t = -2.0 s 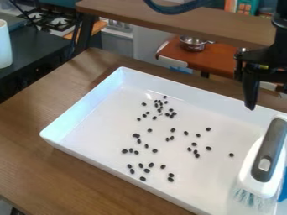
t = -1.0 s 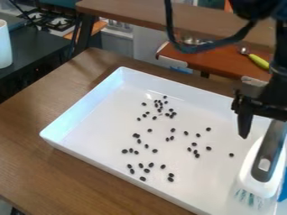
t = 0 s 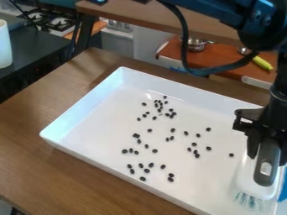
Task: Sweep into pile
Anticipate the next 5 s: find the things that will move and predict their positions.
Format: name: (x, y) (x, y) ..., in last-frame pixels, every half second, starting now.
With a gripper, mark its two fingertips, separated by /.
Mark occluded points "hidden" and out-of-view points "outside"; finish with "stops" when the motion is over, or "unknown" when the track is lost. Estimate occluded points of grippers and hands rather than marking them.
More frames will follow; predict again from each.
white scrub brush with gray handle: (261, 166) (236, 161) (211, 155) (183, 150) (145, 141) (119, 136) (104, 135) (163, 104) (221, 113) (259, 135) (271, 142)
black beans: (161, 137) (159, 137) (157, 137) (152, 136) (139, 133) (123, 133) (112, 133) stops
white rectangular tray: (175, 141) (175, 141) (175, 141) (175, 141) (175, 141) (173, 143) (171, 145) stops
black robot gripper: (252, 158)/(281, 166) (226, 152)/(253, 159) (200, 145)/(226, 153) (172, 139)/(196, 146) (134, 129)/(155, 136) (106, 126)/(127, 133) (90, 123)/(111, 130) (149, 92)/(173, 99) (208, 100)/(235, 107) (250, 122)/(277, 129) (265, 129)/(285, 136)

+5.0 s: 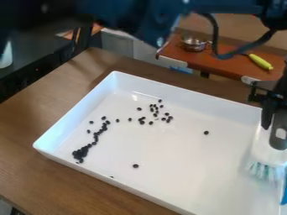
white scrub brush with gray handle: (271, 142) (274, 144) (269, 143) (257, 139) (217, 124) (195, 118) (166, 108) (150, 106) (136, 111) (123, 120) (106, 130)
black beans: (113, 133) (113, 133) (114, 133) (115, 133) (115, 133) (114, 132) (111, 131) (106, 131) (100, 133) (93, 137) (83, 142)
black robot gripper: (265, 129)/(285, 136) (267, 132)/(285, 139) (263, 132)/(285, 138) (252, 129)/(278, 135) (209, 115)/(233, 121) (186, 110)/(208, 113) (157, 101)/(178, 103) (142, 99)/(162, 96) (126, 105)/(147, 100) (112, 115)/(133, 109) (94, 124)/(117, 118)

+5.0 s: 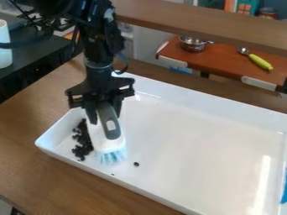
white scrub brush with gray handle: (106, 130) (121, 128) (180, 120) (170, 141) (143, 141) (106, 133) (125, 116) (204, 124) (233, 149) (190, 154) (156, 146)
black beans: (83, 142) (78, 144) (78, 144) (78, 144) (78, 144) (77, 144) (73, 145) stops
black robot gripper: (94, 124)/(117, 118) (108, 119)/(132, 114) (165, 113)/(193, 109) (158, 135)/(183, 133) (130, 132)/(154, 131) (93, 123)/(117, 126) (111, 104)/(137, 107) (192, 110)/(222, 111) (223, 136)/(254, 139) (178, 142)/(206, 144) (143, 132)/(170, 135)

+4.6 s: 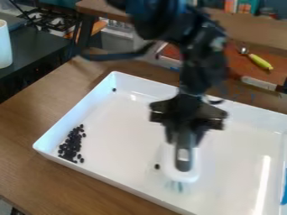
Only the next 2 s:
white scrub brush with gray handle: (182, 155) (149, 144) (167, 129) (222, 137) (251, 164)
black robot gripper: (170, 143)/(196, 145) (137, 129)/(163, 132) (153, 114)/(182, 116) (209, 125)/(240, 126) (241, 153)/(271, 156)

